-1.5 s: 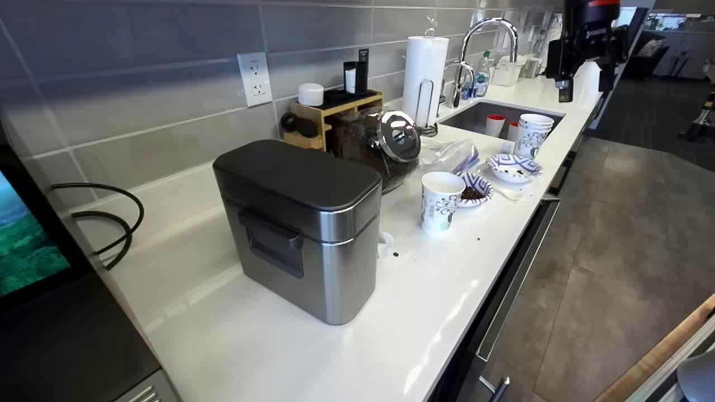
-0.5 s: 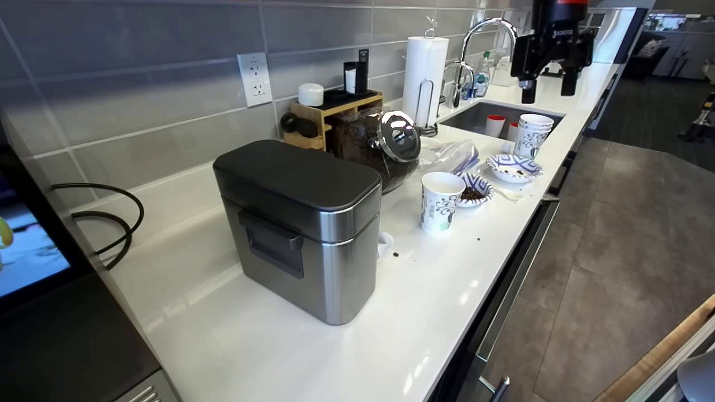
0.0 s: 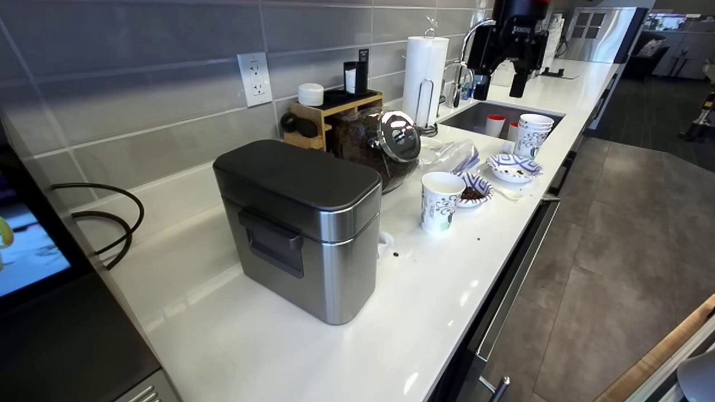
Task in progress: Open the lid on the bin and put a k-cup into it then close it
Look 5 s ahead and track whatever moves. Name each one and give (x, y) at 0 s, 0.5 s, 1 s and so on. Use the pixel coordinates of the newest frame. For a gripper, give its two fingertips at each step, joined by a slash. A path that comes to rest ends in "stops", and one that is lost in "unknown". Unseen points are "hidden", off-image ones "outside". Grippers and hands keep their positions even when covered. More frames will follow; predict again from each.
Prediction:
gripper: (515, 97)/(482, 100) (514, 97)/(481, 100) (514, 97)/(482, 100) (511, 96)/(479, 99) (435, 86)/(409, 82) (384, 108)/(366, 93) (361, 130)/(349, 103) (352, 150)/(338, 121) (338, 152)/(317, 121) (333, 156)/(311, 123) (331, 158)/(308, 125)

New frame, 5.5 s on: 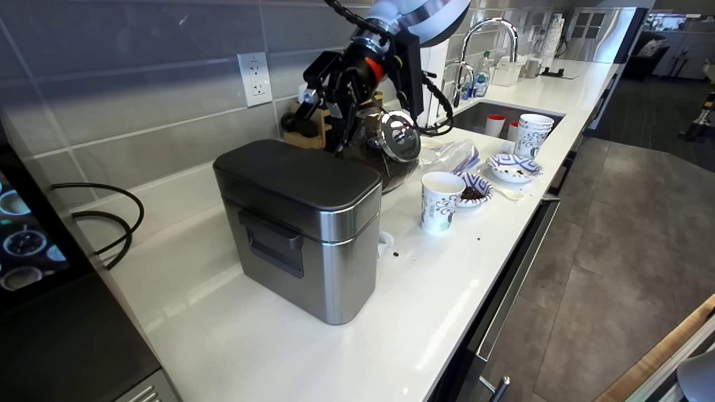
dark grey bin lid: (296, 174) (296, 174) (296, 174) (295, 173) (290, 169) (286, 165) (284, 159) (281, 152) stops
gripper: (325, 159)/(303, 123) (323, 156)/(302, 118) (321, 155)/(301, 115) (320, 153)/(302, 112) (319, 147)/(302, 104) (308, 134)/(293, 86) (291, 130)/(274, 75) (281, 125)/(260, 66) (274, 124)/(249, 69) (270, 128)/(240, 72) (261, 126)/(225, 77)

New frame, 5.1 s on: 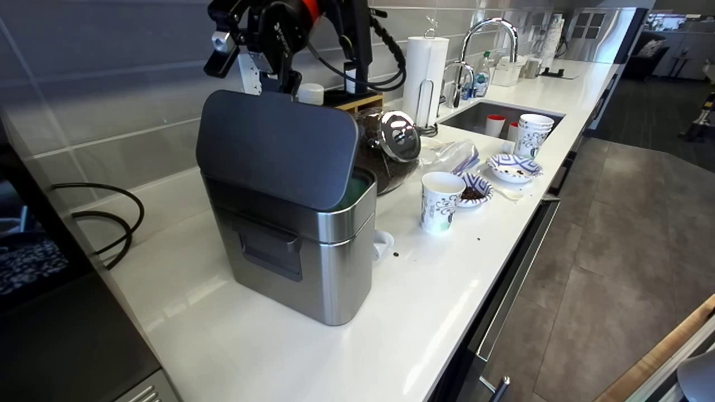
dark grey bin lid: (277, 150) (280, 152) (283, 154) (277, 151) (269, 148) (259, 150) (248, 154) stops
gripper: (257, 127)/(218, 80) (256, 142)/(213, 109) (266, 140)/(219, 117) (264, 136)/(213, 110) (253, 126)/(198, 92) (245, 125)/(187, 83) (233, 122)/(173, 68) (254, 123)/(199, 79) (271, 117)/(219, 80) (297, 117)/(250, 94) (323, 97)/(275, 70)

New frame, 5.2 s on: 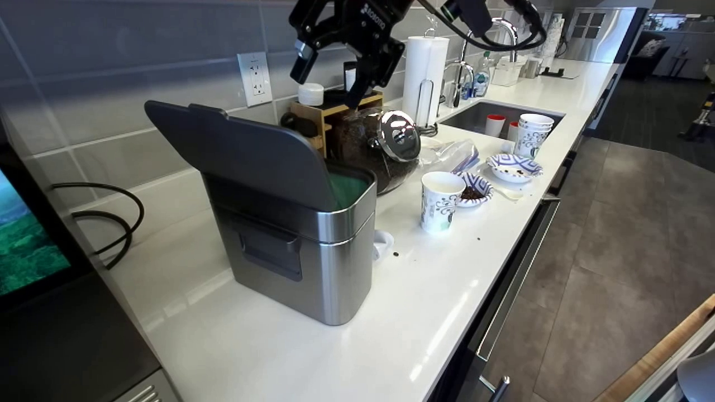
gripper: (347, 106)/(299, 83) (401, 129)/(354, 117) (430, 156)/(381, 152) (427, 177)/(380, 174) (428, 201)/(382, 198) (428, 219)/(382, 214) (413, 228)/(370, 218) (409, 235)/(366, 224) (406, 240)/(363, 230) (401, 240)/(358, 231) (404, 244)/(360, 236)

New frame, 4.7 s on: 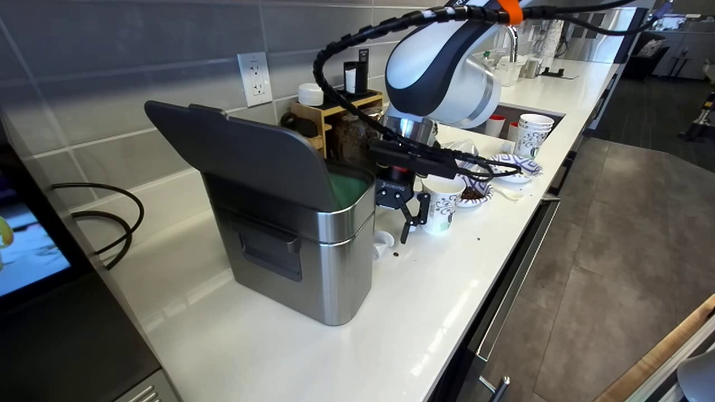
white k-cup: (379, 245) (379, 245) (378, 244) (377, 244) (376, 234) (376, 196) (382, 155) (363, 123) (332, 112) (291, 125) hidden
gripper: (401, 242)/(357, 232) (406, 243)/(362, 236) (399, 245)/(368, 240) (392, 246)/(370, 243) (392, 236)/(370, 233) (389, 197)/(366, 193) (402, 156)/(378, 153) (379, 122)/(357, 120) (344, 109)/(326, 109) (300, 124)/(286, 128) (295, 117)/(271, 122)

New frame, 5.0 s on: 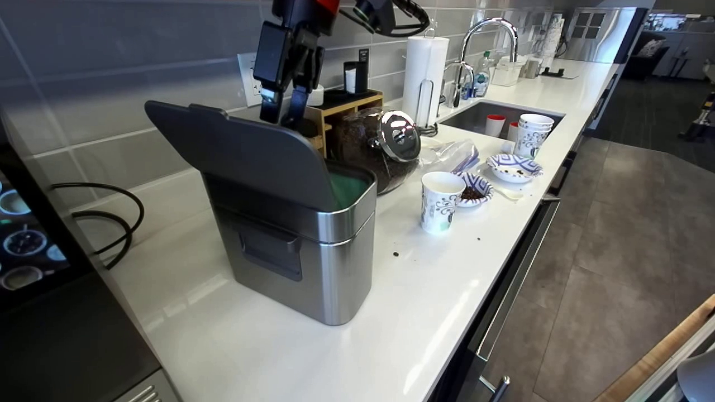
gripper: (295, 117)/(271, 122) (311, 120)/(283, 117) (316, 133)/(285, 111) (326, 128)/(299, 98) (333, 117)/(307, 83) (311, 99)/(282, 63) (299, 105)/(267, 72) (297, 102)/(266, 70) (292, 94)/(245, 56) (310, 110)/(253, 90) (318, 96)/(264, 98)

